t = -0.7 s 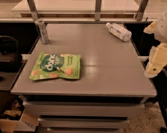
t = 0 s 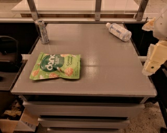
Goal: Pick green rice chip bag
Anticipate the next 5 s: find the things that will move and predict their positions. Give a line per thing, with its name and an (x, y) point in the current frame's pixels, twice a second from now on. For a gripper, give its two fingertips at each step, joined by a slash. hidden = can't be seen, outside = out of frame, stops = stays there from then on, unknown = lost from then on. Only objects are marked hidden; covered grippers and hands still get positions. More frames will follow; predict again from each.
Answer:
robot gripper: (146, 74)/(143, 28) (125, 72)/(117, 26) (103, 69)/(92, 24) (92, 70)/(83, 27) (81, 72)/(75, 30) (72, 74)/(68, 35) (67, 78)/(64, 42) (61, 82)/(61, 49) (58, 82)/(59, 55) (57, 80)/(58, 61) (57, 75)/(58, 62)

